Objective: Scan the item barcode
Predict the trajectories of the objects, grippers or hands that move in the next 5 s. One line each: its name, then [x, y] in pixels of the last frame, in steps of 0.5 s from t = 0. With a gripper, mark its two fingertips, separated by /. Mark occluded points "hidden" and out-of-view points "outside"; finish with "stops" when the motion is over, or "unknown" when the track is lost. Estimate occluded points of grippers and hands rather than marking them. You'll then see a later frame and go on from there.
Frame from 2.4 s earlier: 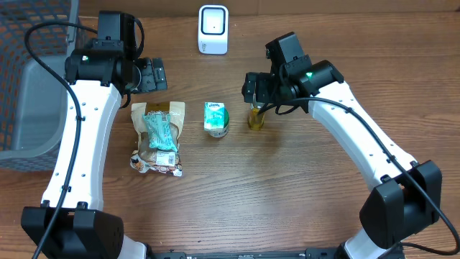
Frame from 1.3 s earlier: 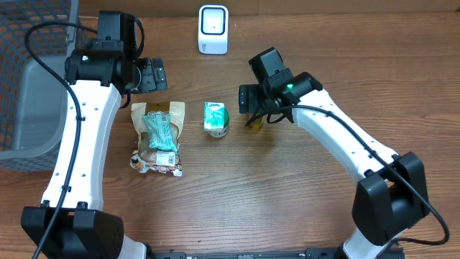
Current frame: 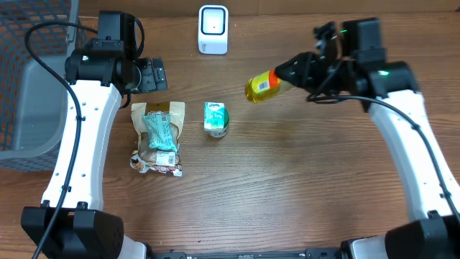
yellow liquid bottle: [270, 84] [269, 86] [268, 87] [268, 87] [268, 88] [268, 88] [268, 89] [269, 91] [269, 81] [278, 79] [251, 99]
robot's right gripper: [279, 71]/[286, 75] [284, 72]/[288, 77] [282, 73]/[286, 78] [282, 73]/[286, 78] [282, 74]/[286, 79] [282, 74]/[286, 79] [282, 76]/[286, 81] [282, 77]/[286, 82] [283, 67]/[286, 71] [299, 65]/[302, 72] [262, 85]/[266, 90]

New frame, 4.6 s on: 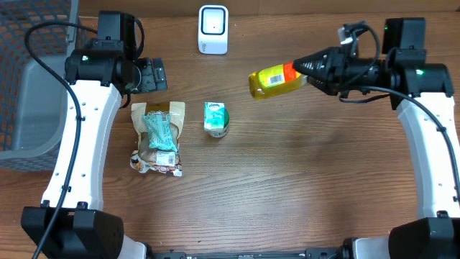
yellow liquid bottle: [280, 79] [246, 102] [249, 104] [263, 109] [270, 110] [265, 113] [264, 111] [263, 85] [254, 39] [237, 19] [220, 9]
robot's right gripper: [295, 67]/[298, 73] [260, 87]/[263, 92] [261, 89]/[264, 93] [269, 100]/[278, 103] [275, 97]/[285, 99] [263, 102]/[274, 102] [263, 99]/[275, 100] [265, 76]/[277, 75] [262, 34]/[275, 33] [232, 17]/[243, 11] [220, 12]/[227, 2]

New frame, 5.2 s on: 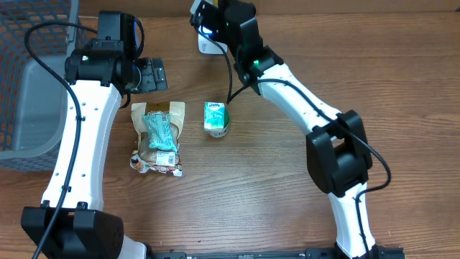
yellow liquid bottle: [213, 6] [217, 9] [213, 4] hidden [289, 36] [340, 84] [358, 99] [357, 103] stops
robot's right gripper: [215, 7]/outside [212, 17]/[216, 8] [212, 2]/outside outside [278, 42]/[287, 36] [343, 77]/[354, 76] [357, 86]/[368, 88] [353, 89]/[371, 92] [349, 66]/[376, 71] [261, 63]/[294, 63] [236, 75]/[268, 72]

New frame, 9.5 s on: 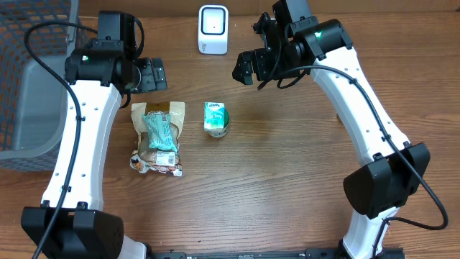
robot's right gripper: [236, 75]/[268, 72] [236, 75]/[268, 72] [236, 75]/[268, 72] [236, 75]/[268, 72] [236, 75]/[268, 72] [232, 76]/[262, 73] [222, 101]/[239, 102] [221, 112]/[233, 114] [213, 118]/[226, 120] [215, 116]/[226, 117] [224, 120]/[224, 120]

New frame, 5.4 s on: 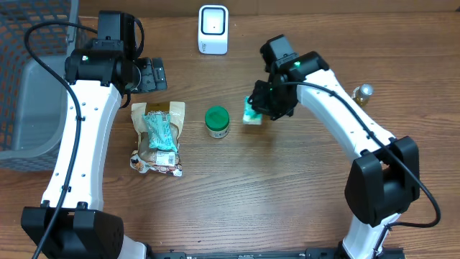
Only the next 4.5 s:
teal tissue pack: [253, 110] [265, 125] [272, 125] [273, 126] [274, 126] [274, 126] [274, 126] hidden hidden hidden
robot's right gripper: [259, 111]/[259, 111] [271, 126]/[272, 127] [274, 124]/[278, 125] [268, 117]/[294, 121] [254, 109]/[286, 115] [241, 118]/[268, 120] [255, 117]/[273, 121] [258, 122]/[273, 125] [262, 123]/[275, 126] [268, 127]/[281, 129]

